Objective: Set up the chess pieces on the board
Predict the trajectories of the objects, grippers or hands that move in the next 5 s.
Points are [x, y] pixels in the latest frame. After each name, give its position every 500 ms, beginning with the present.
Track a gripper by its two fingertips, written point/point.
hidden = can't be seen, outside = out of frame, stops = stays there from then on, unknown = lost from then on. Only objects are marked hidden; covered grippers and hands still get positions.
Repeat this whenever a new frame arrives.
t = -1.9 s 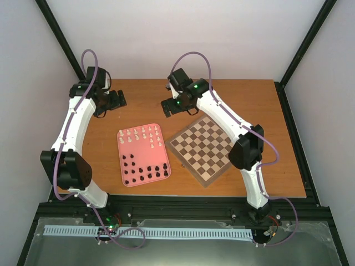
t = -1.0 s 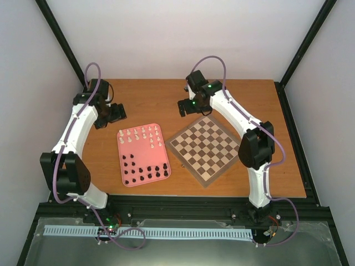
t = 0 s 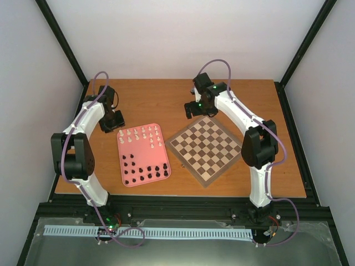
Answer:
robot's left gripper: [113, 131]/[122, 127] [113, 132]/[123, 128] [114, 132]/[122, 129] [115, 132]/[123, 129] [115, 130]/[124, 127] [123, 124]/[132, 121] [125, 121]/[134, 119] [129, 124]/[137, 121] [141, 126]/[147, 125] [143, 124]/[149, 123] [140, 125]/[146, 124]
robot's right gripper: [187, 116]/[205, 112] [187, 116]/[206, 113] [187, 116]/[206, 113] [188, 118]/[206, 114] [185, 116]/[203, 112] [182, 119]/[200, 114] [178, 115]/[193, 111] [164, 114]/[178, 110] [193, 111]/[208, 109] [194, 113]/[210, 111] [194, 115]/[209, 113]

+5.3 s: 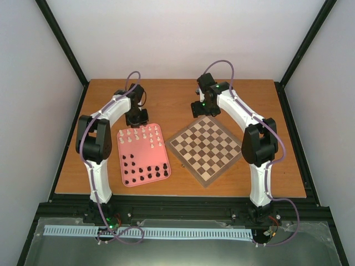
white chess piece: [143, 130] [143, 130] [143, 130] [143, 130] [143, 129] [151, 120] [166, 112] [193, 119] [199, 125] [198, 128] [197, 129]
robot's left gripper: [139, 127]/[145, 126] [139, 128]/[144, 127] [140, 130]/[145, 129] [140, 131]/[145, 130] [142, 129]/[144, 128] [143, 129]/[145, 129] [167, 111]/[169, 111] [195, 123]/[197, 123] [199, 122]/[200, 123] [197, 129]/[198, 129] [193, 129]/[202, 131]
robot's right gripper: [194, 115]/[209, 113] [194, 115]/[209, 113] [194, 116]/[209, 114] [194, 116]/[209, 114] [194, 116]/[209, 114] [195, 117]/[210, 114] [209, 111]/[225, 111] [229, 114]/[245, 117] stops

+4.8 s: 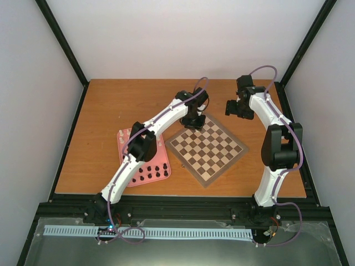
white chess piece: [197, 129] [197, 129] [197, 129] [197, 129] [197, 129] [197, 130] [197, 130] [186, 99] [178, 83] stops
robot's left gripper: [194, 130]/[200, 131] [190, 123]/[202, 125] [146, 104]/[161, 103] [132, 108]/[146, 107] [131, 108]/[145, 106] [131, 108]/[145, 106] [131, 108]/[145, 106] [131, 108]/[145, 107] [131, 109]/[145, 107] [131, 109]/[146, 107] [133, 124]/[144, 122]
robot's right gripper: [228, 114]/[244, 117] [228, 114]/[244, 117] [201, 115]/[217, 114] [191, 124]/[202, 123] [192, 127]/[201, 126] [193, 129]/[200, 128] [195, 129]/[199, 129] [197, 129]/[198, 129] [198, 129]/[200, 129] [190, 117]/[205, 115] [192, 116]/[208, 114]

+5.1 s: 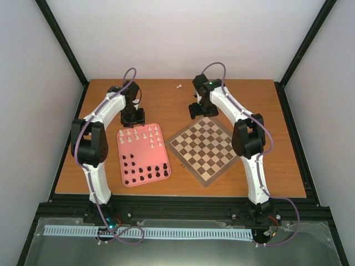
white chess piece: [145, 136] [145, 136] [145, 136] [145, 136] [145, 136] [145, 136] [145, 134] hidden hidden hidden [203, 138]
robot's left gripper: [133, 127]/[143, 125] [136, 127]/[144, 126] [141, 134]/[149, 133] [142, 137]/[149, 136] [142, 138]/[146, 137] [144, 137]/[146, 137] [144, 133]/[145, 133] [167, 115]/[169, 115] [199, 133]/[202, 134] [197, 139]/[207, 142] [191, 125]/[208, 130]
robot's right gripper: [193, 119]/[208, 117] [194, 123]/[209, 121] [194, 124]/[210, 122] [195, 125]/[210, 123] [195, 125]/[210, 123] [195, 125]/[210, 123] [195, 125]/[210, 123] [204, 115]/[220, 115] [222, 118]/[239, 120] [222, 119]/[238, 121] [216, 123]/[232, 125]

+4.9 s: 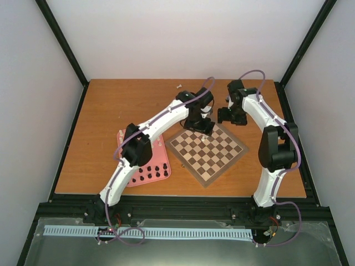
white chess piece: [203, 138] [203, 138] [203, 138] [203, 138] [203, 138] [204, 133] [208, 119] stops
robot's left gripper: [195, 131]/[210, 135] [153, 113]/[171, 115] [129, 116]/[146, 115] stops
robot's right gripper: [219, 123]/[236, 124] [203, 125]/[219, 125] [195, 137]/[207, 136] [198, 138]/[206, 137] [201, 140]/[205, 139] [203, 136]/[205, 136] [206, 120]/[208, 120] [207, 121]/[209, 121] [207, 121]/[208, 121] stops

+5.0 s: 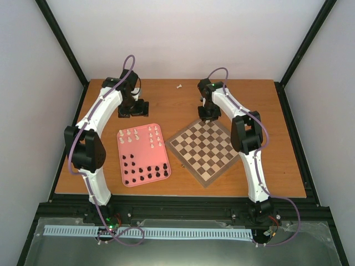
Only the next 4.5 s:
white chess piece: [135, 131] [135, 131] [135, 131] [135, 131] [135, 131] [135, 131] [137, 131] [137, 125] [171, 124] [192, 136]
robot's left gripper: [130, 117]/[148, 116] [130, 117]/[148, 116] [131, 121]/[146, 120] [131, 127]/[141, 125] [131, 129]/[141, 128] [133, 131]/[140, 130] [136, 131]/[138, 130] [136, 126]/[138, 126] [171, 120]/[173, 120] [193, 139]/[195, 140]
robot's right gripper: [204, 122]/[210, 121] [202, 116]/[214, 115] [199, 107]/[212, 106] [194, 117]/[206, 116] [194, 119]/[207, 118] [194, 120]/[207, 118] [194, 120]/[207, 118] [194, 119]/[206, 118] [211, 111]/[224, 111] [223, 118]/[236, 119]

